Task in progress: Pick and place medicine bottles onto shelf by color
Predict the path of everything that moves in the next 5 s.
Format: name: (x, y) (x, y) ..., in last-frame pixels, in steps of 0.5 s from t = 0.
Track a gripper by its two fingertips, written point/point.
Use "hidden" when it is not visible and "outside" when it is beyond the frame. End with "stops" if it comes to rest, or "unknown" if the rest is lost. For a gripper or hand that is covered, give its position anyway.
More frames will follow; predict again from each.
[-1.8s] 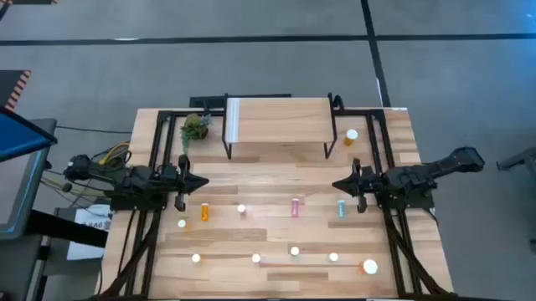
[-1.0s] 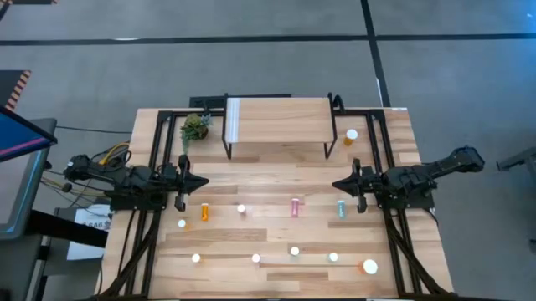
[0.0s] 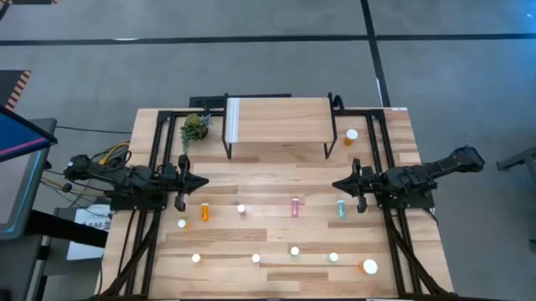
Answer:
robot's right gripper: (332, 186)/(332, 185) (332, 186)/(332, 185) (332, 186)/(332, 185) (332, 186)/(332, 185) (333, 183)/(333, 182) (338, 170)/(338, 170) (342, 164)/(342, 162) (351, 139)/(356, 134) (360, 132)/(373, 130) (353, 133)/(366, 131) (349, 132)/(361, 130)

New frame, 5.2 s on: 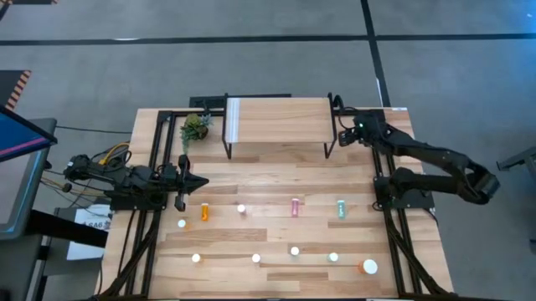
orange pill bottle with white cap: hidden hidden hidden hidden hidden (343, 99) (325, 95) hidden hidden hidden hidden
robot's right gripper: (345, 131)/(357, 129) (346, 136)/(358, 134) (345, 136)/(356, 133) (345, 136)/(355, 134) (349, 119)/(359, 117) (341, 101)/(351, 97) (317, 93)/(327, 88) (311, 99)/(321, 93) (309, 103)/(319, 97) stops

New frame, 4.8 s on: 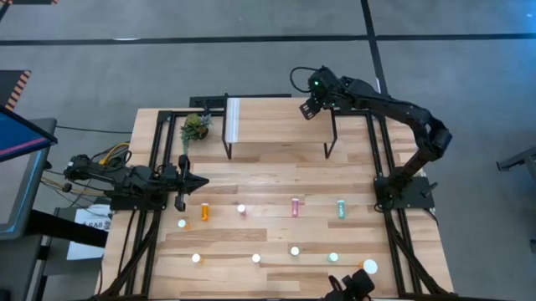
robot's left gripper: (209, 182)/(209, 182) (209, 182)/(209, 182) (209, 182)/(209, 182) (209, 182)/(209, 182) (209, 182)/(209, 182) (209, 182)/(209, 182) (209, 182)/(209, 182) (209, 182)/(209, 182) (209, 182)/(209, 182) (206, 174)/(206, 175) (196, 161)/(196, 161)
robot's right gripper: (309, 105)/(319, 99) (308, 106)/(318, 100) (309, 108)/(319, 101) (307, 107)/(323, 96) (321, 123)/(335, 110) (335, 187)/(342, 166) (330, 226)/(336, 202) (339, 253)/(347, 231) (344, 252)/(353, 233) (336, 221)/(341, 198) (334, 231)/(335, 206)

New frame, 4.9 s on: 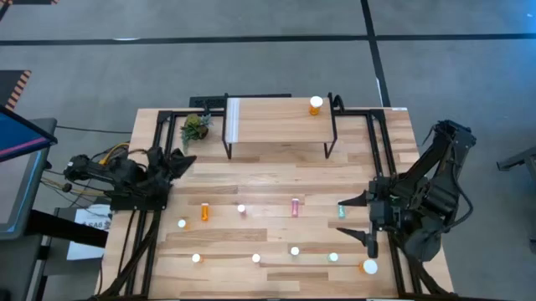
small pink pill bottle: (242, 210) (242, 210) (242, 210) (242, 210) (242, 210) (242, 210) (242, 210) (242, 210) (242, 210) (244, 207) (252, 186)
robot's left gripper: (197, 158)/(197, 158) (216, 177)/(216, 177) (236, 190)/(236, 194) (241, 201)/(240, 212) (242, 204)/(241, 215) (242, 201)/(241, 212) (242, 203)/(241, 214) (242, 204)/(241, 215) (242, 206)/(241, 213) (243, 206)/(243, 212) (253, 183)/(253, 189)
robot's right gripper: (336, 229)/(338, 204) (320, 235)/(316, 209) (314, 232)/(313, 210) (315, 214)/(314, 195) (313, 208)/(312, 189) stops

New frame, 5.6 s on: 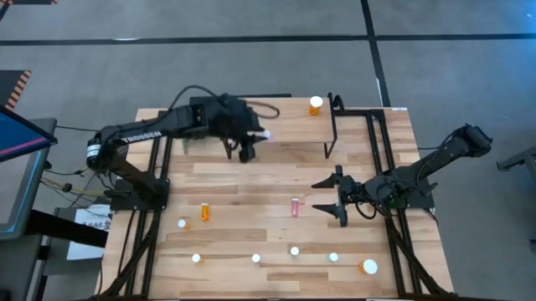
small pink pill bottle: (266, 136) (282, 120) (289, 108) (289, 104) (289, 105) stops
robot's left gripper: (265, 130)/(266, 135) (284, 111)/(285, 116) (288, 105)/(289, 110) (287, 98)/(288, 103) (288, 104)/(289, 108) (286, 105)/(288, 111) (279, 101)/(282, 109) (265, 101)/(267, 109) (254, 123)/(255, 131) (246, 172)/(246, 181) (244, 154)/(245, 163)
robot's right gripper: (312, 205)/(311, 186) (310, 201)/(311, 182) (310, 201)/(311, 183) (310, 201)/(311, 183) (310, 200)/(311, 182) (310, 198)/(311, 180) (310, 198)/(311, 180) (311, 197)/(315, 181) (323, 216)/(327, 198) (335, 228)/(342, 209) (341, 213)/(349, 196)

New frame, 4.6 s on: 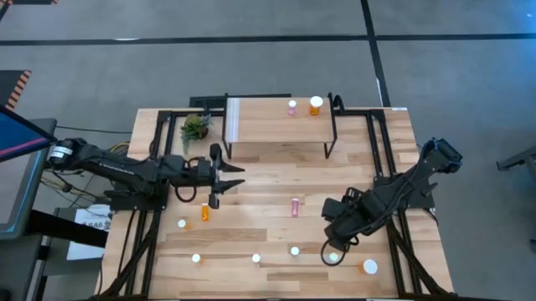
robot's left gripper: (245, 170)/(245, 178) (242, 147)/(245, 155) (244, 150)/(246, 158) (245, 160)/(246, 168) (242, 184)/(242, 192) (234, 202)/(234, 210) (230, 201)/(230, 209) (220, 198)/(219, 207) (208, 191)/(206, 199) (210, 185)/(209, 194) (215, 187)/(215, 196)
robot's right gripper: (335, 229)/(342, 210) (337, 209)/(345, 191) (322, 194)/(332, 179) (321, 201)/(334, 188) (327, 220)/(340, 206) (326, 220)/(340, 208) (321, 222)/(336, 211) (318, 220)/(331, 208) (315, 237)/(326, 222) (336, 262)/(346, 245) (360, 275)/(373, 261)

